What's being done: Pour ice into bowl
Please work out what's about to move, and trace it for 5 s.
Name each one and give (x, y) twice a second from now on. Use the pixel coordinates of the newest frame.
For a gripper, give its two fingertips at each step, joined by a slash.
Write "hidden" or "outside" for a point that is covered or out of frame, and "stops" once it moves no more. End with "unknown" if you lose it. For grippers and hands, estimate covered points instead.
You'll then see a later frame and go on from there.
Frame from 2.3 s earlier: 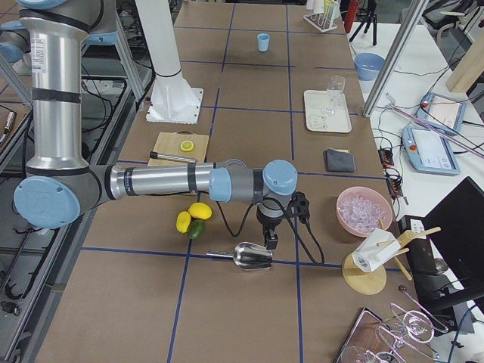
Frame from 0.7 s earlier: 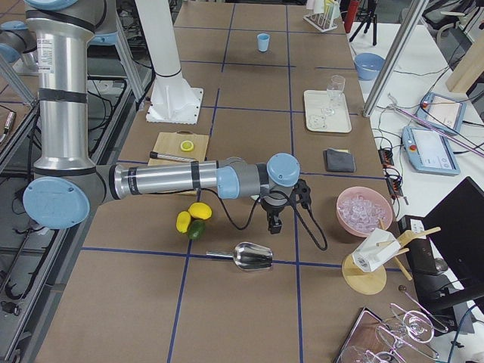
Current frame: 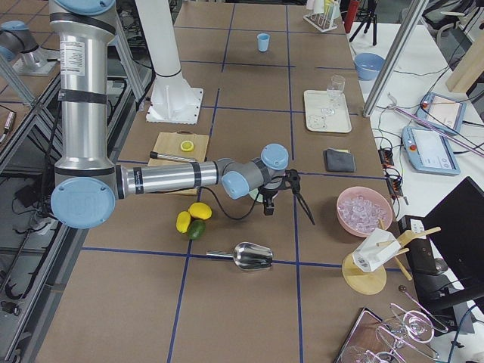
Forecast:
pale green bowl: (263, 192) (263, 192) (263, 191) (264, 175) (265, 140) (263, 115) (261, 93) stops
robot's left gripper: outside outside outside outside outside outside outside outside outside/(271, 4) (266, 19)/(263, 25) (256, 24)/(255, 30)
robot's right gripper: (263, 191)/(266, 211) (263, 194)/(265, 213) (265, 200)/(265, 206) (266, 187)/(266, 188) (261, 147)/(261, 148) (255, 107)/(255, 108) (254, 95)/(254, 96) (254, 97)/(253, 98) (257, 88)/(254, 96) (263, 88)/(256, 102) (264, 88)/(256, 103)

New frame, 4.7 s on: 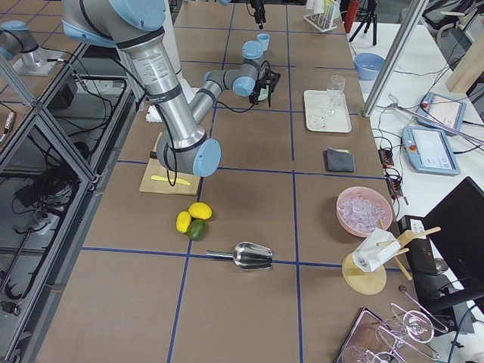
robot's left gripper: (261, 23)/(258, 29) (254, 25)/(253, 32) (248, 32)/(248, 38) (251, 36)/(252, 43) (253, 41)/(253, 48) (255, 39)/(256, 47) (260, 38)/(260, 46) (263, 37)/(264, 46) (265, 39)/(266, 47) (268, 40)/(268, 46) (274, 41)/(271, 48)
robot's right gripper: (264, 89)/(256, 104) (264, 87)/(256, 102) (265, 88)/(257, 103) (271, 84)/(263, 100) (274, 92)/(267, 109) stops

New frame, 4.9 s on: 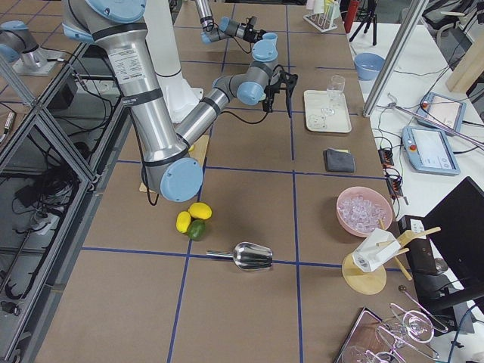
light blue cup: (269, 42) hidden hidden hidden hidden hidden hidden (256, 76) (256, 72) (257, 67) (257, 61)
robot's left gripper: (273, 41)/(271, 48) (276, 43)/(273, 52) (271, 50)/(266, 60) (270, 61)/(264, 71) (268, 68)/(261, 76) (267, 69)/(261, 75) (266, 70)/(260, 73) (266, 70)/(260, 73) (266, 63)/(260, 71) (262, 63)/(257, 74) (260, 59)/(258, 70)
robot's right gripper: (277, 93)/(270, 111) (279, 96)/(272, 114) (281, 99)/(274, 117) (283, 103)/(276, 120) stops

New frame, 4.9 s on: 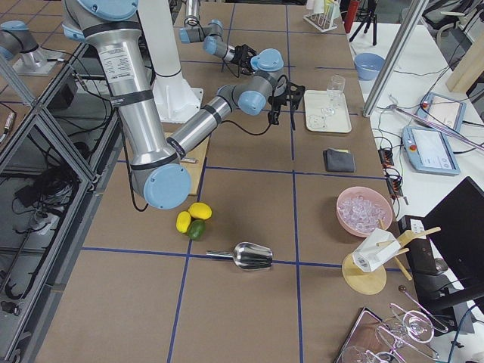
light blue cup: (257, 62) (258, 51) (262, 45) (263, 41) stops
robot's left gripper: (260, 60)/(258, 70) (261, 50)/(259, 59) (263, 44)/(262, 53) (266, 39)/(265, 46) stops

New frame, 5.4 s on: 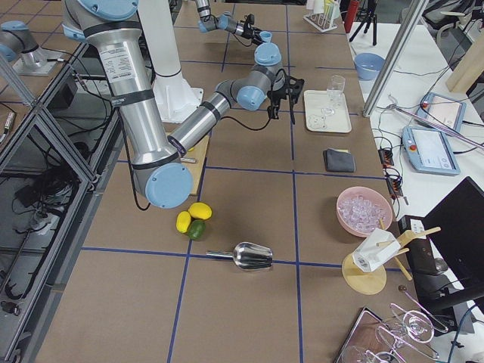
robot's left gripper: (266, 35)/(266, 43) (266, 35)/(266, 43) (265, 36)/(265, 43) (264, 36)/(264, 44) (261, 36)/(261, 44) (258, 36)/(257, 44) (253, 36)/(251, 43) (245, 34)/(241, 41) (243, 26)/(238, 32) (254, 17)/(247, 23) (273, 8)/(267, 16)
robot's right gripper: (284, 99)/(277, 118) (284, 99)/(277, 117) (283, 97)/(276, 115) (283, 97)/(276, 115) (283, 96)/(276, 114) (283, 97)/(276, 115) (283, 97)/(276, 115) (283, 99)/(276, 117) (277, 100)/(270, 117) (270, 96)/(264, 113) (267, 92)/(262, 108)

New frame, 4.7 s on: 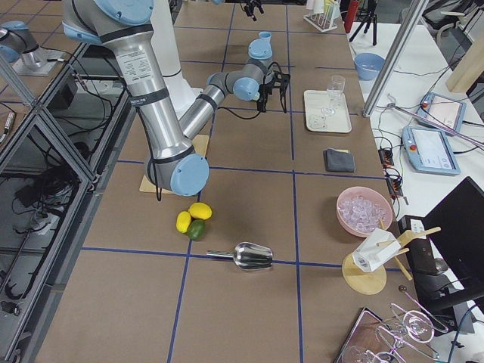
pale green bowl: (259, 92) (259, 92) (259, 92) (259, 92) (260, 91) (260, 90) (259, 106) (257, 132) (255, 158) (255, 173) (255, 176)
robot's left gripper: (260, 13)/(253, 20) (278, 7)/(273, 14) outside/(279, 6) outside/(280, 5) stops
robot's right gripper: (269, 95)/(264, 111) (266, 90)/(261, 106) (260, 88)/(256, 102) (257, 88)/(253, 101) (256, 95)/(253, 103) (255, 98)/(255, 99) (259, 100)/(259, 100) (261, 124)/(261, 125) (258, 166)/(258, 167) (251, 187)/(251, 188) (252, 188)/(252, 188)

